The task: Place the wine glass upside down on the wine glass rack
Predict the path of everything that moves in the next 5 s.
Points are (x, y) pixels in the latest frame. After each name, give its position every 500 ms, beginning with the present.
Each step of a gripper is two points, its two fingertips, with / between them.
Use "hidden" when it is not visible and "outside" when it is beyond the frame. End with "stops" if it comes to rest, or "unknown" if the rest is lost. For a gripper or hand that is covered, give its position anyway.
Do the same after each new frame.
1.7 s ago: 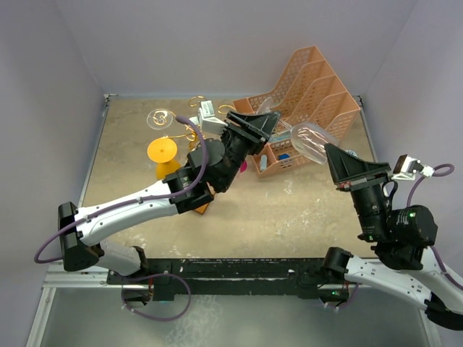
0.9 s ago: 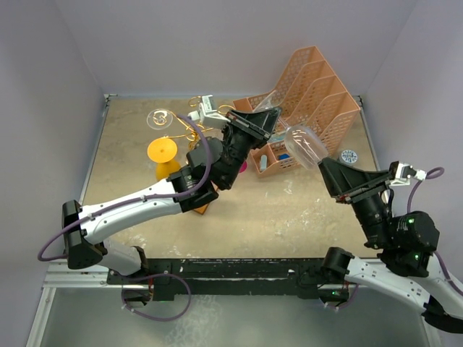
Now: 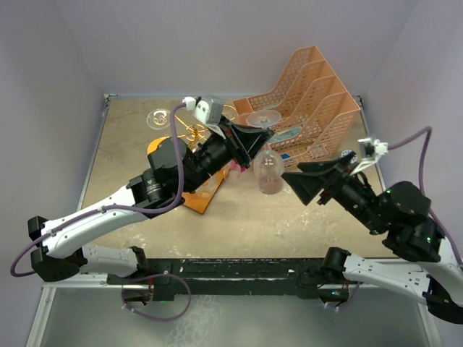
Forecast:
clear wine glass: (268, 160) (266, 174) (263, 187) (267, 179) (270, 172) (267, 169) (262, 167) (272, 151) (270, 98) (221, 77) (179, 79)
robot's left gripper: (270, 129)/(270, 129) (273, 155)/(274, 156) (274, 161)/(274, 162) (260, 159)/(267, 168) (250, 154)/(253, 151) (257, 155)/(259, 152) (254, 153)/(254, 152) (268, 135)/(269, 135) (268, 74)/(269, 73) (213, 48)/(214, 47) (179, 57)/(179, 57)
robot's right gripper: (281, 172)/(296, 162) (262, 169)/(271, 159) (253, 169)/(257, 165) (261, 163)/(262, 162) (265, 158)/(266, 158) (256, 161)/(257, 160) (249, 170)/(256, 160) (284, 171)/(302, 152) (286, 173)/(303, 153) (277, 179)/(293, 159) (270, 185)/(284, 166)

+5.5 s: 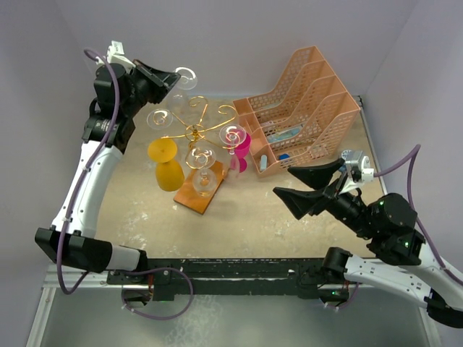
clear wine glass: (179, 95) (181, 108) (188, 113) (193, 111) (195, 110) (192, 111) stops
robot's left gripper: (177, 75)/(178, 75) (178, 88)/(179, 88) (185, 92)/(185, 91) (191, 87)/(192, 87) (192, 85)/(192, 84) (186, 89)/(186, 89) (179, 94)/(179, 93) (172, 92)/(173, 89) (167, 81)/(173, 75) (132, 117)/(142, 115) (117, 152)/(131, 150)
robot's right gripper: (272, 186)/(286, 168) (274, 187)/(286, 168) (271, 190)/(283, 172) (267, 191)/(279, 174) (266, 189)/(278, 172) (260, 190)/(273, 175) (262, 191)/(274, 175) (261, 191)/(273, 175) (258, 174)/(275, 167) (263, 146)/(285, 148) (251, 144)/(268, 146)

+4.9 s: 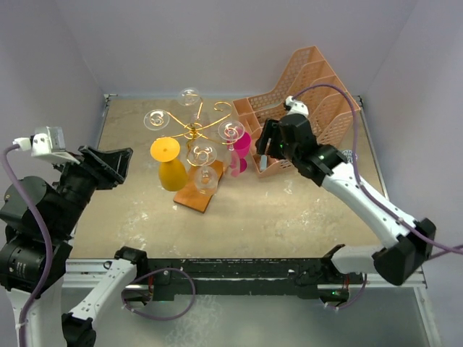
pink wine glass: (240, 150) (240, 150) (241, 150) (258, 148) (280, 142) (299, 135) (306, 128) (301, 128) (294, 129) (287, 130) (280, 129)
robot's left gripper: (116, 150)/(130, 148) (121, 152)/(135, 150) (115, 141)/(136, 136) (131, 138)/(151, 137) (187, 110)/(195, 107) (217, 105)/(219, 98) (254, 123)/(256, 113) (261, 120)/(264, 108) (266, 113)/(268, 105) (266, 113)/(267, 109) (264, 106)/(265, 105)
robot's right gripper: (257, 143)/(275, 145) (249, 140)/(262, 141) (252, 142)/(253, 141) (268, 138)/(268, 138) (302, 137)/(302, 137) (318, 138)/(318, 138) (326, 130)/(326, 130) (320, 129)/(320, 129) (313, 130)/(313, 130) (304, 130)/(305, 130) (297, 142)/(306, 139)

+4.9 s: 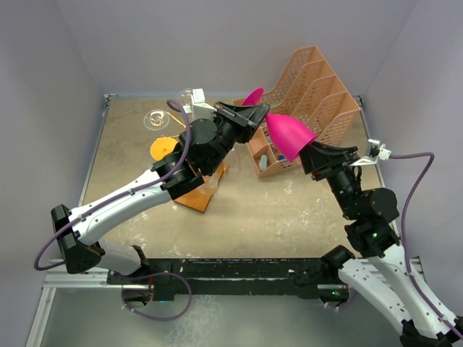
pink wine glass: (283, 129) (263, 130) (257, 134) (258, 136) (259, 136) (266, 125) (261, 105) (241, 96) (226, 101) (218, 110) (217, 118)
robot's left gripper: (265, 106)/(266, 105) (255, 101)/(256, 101) (265, 114)/(266, 115) (268, 123)/(269, 125) (269, 124)/(270, 125) (256, 113)/(269, 128) (185, 113)/(199, 120) (155, 140)/(169, 141) (135, 149)/(149, 148) (133, 151)/(148, 150) (132, 150)/(146, 148)
robot's right gripper: (297, 140)/(303, 137) (308, 152)/(321, 150) (305, 132)/(314, 134) (284, 119)/(287, 124) (276, 118)/(277, 121) (278, 116)/(278, 117) (274, 88)/(274, 88) (241, 80)/(241, 80) (223, 91)/(223, 91) (216, 98)/(216, 98) (215, 106)/(215, 106)

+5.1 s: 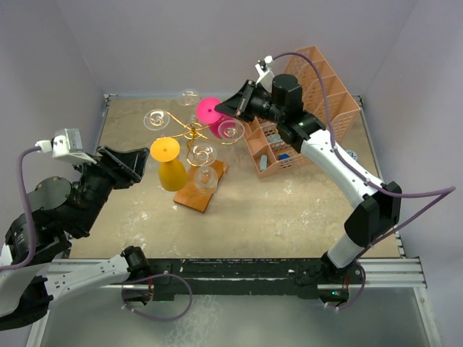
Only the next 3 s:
pink wine glass: (218, 119) (226, 119) (232, 115) (228, 115) (218, 124) stops
robot's left gripper: (132, 151)/(147, 148) (130, 152)/(145, 149) (132, 152)/(147, 149) (132, 152)/(147, 149) (128, 155)/(146, 150) (121, 162)/(140, 157) (100, 168)/(119, 163)
robot's right gripper: (217, 108)/(217, 108) (225, 108)/(225, 108) (231, 101)/(231, 101) (223, 98)/(225, 99) (220, 96)/(232, 101) (250, 103)/(272, 106) (313, 152)/(342, 153)

